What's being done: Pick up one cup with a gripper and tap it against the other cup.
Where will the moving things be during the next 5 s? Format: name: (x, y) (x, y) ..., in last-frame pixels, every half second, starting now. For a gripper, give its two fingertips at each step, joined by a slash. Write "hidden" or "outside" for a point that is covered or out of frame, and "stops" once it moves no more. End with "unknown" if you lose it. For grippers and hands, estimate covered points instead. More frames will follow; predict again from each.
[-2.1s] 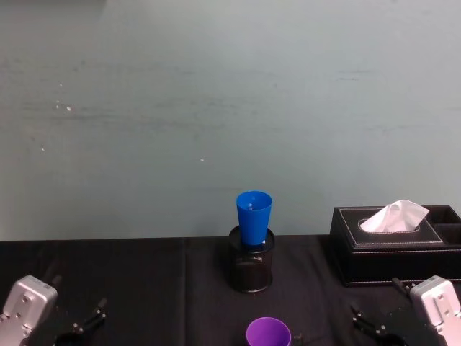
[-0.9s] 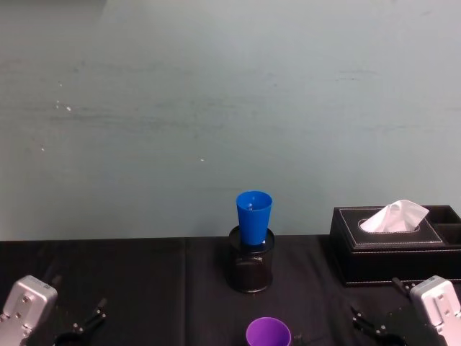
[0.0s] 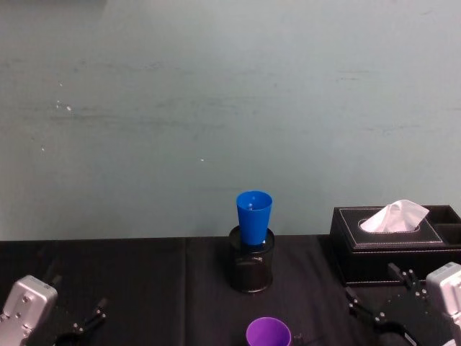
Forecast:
purple plastic cup: (267, 345) (267, 345) (267, 345) (267, 345) (267, 345) (267, 345) (267, 345) (267, 345) (268, 338) (270, 309) (265, 284)
robot's right gripper: (348, 292)/(388, 268) (331, 344)/(366, 312) outside/(324, 342) outside/(296, 335) outside/(276, 321) outside/(270, 319) outside/(268, 320) outside/(266, 322) outside/(267, 319) (248, 298)/(268, 272) (241, 266)/(260, 240)

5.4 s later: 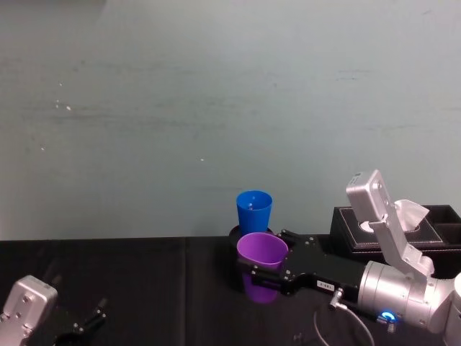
purple plastic cup: (262, 266) (262, 266) (262, 266) (262, 265) (262, 265) (262, 265) (262, 265) (262, 265) (263, 271) (270, 256) (265, 243)
robot's right gripper: (239, 263)/(259, 237) (239, 262)/(259, 237) (239, 262)/(259, 236) (239, 262)/(259, 236) (239, 262)/(259, 236) (239, 262)/(259, 236) (239, 262)/(259, 236) (239, 262)/(259, 236) (241, 267)/(262, 244) (247, 245)/(270, 226) (244, 233)/(268, 218)

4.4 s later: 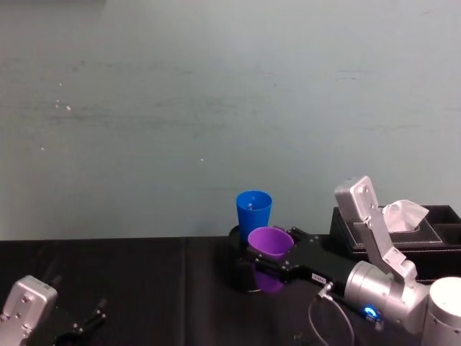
purple plastic cup: (270, 258) (266, 244) (263, 236) (260, 227) (256, 218) (256, 215) stops
robot's right gripper: (248, 249)/(271, 230) (245, 235)/(268, 220) (237, 220)/(260, 206) (237, 216)/(260, 202) (236, 209)/(259, 196) (236, 204)/(258, 192) stops

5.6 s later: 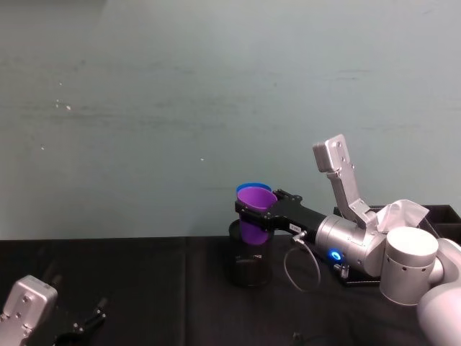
purple plastic cup: (256, 214) (256, 214) (256, 214) (256, 225) (256, 236) (258, 263) (261, 293) (264, 323) (264, 328) (263, 333) (263, 333)
robot's right gripper: (236, 205)/(259, 192) (236, 205)/(259, 192) (236, 205)/(259, 192) (236, 217)/(258, 203) (235, 228)/(257, 212) (243, 259)/(264, 239) (247, 303)/(267, 278) (244, 323)/(263, 298) (244, 328)/(262, 303) (243, 333)/(262, 309) (242, 336)/(263, 308)

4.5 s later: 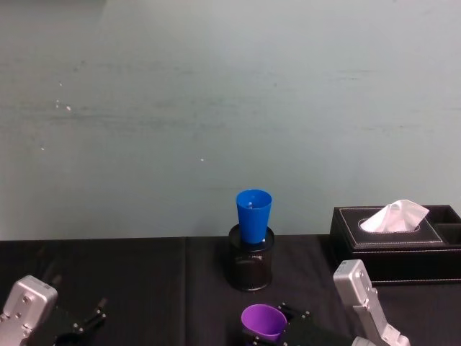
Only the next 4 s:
robot's right gripper: (243, 333)/(262, 309) (242, 336)/(263, 308) (241, 339)/(265, 306) (247, 314)/(274, 282) (287, 266)/(326, 250) (306, 270)/(347, 260) stops

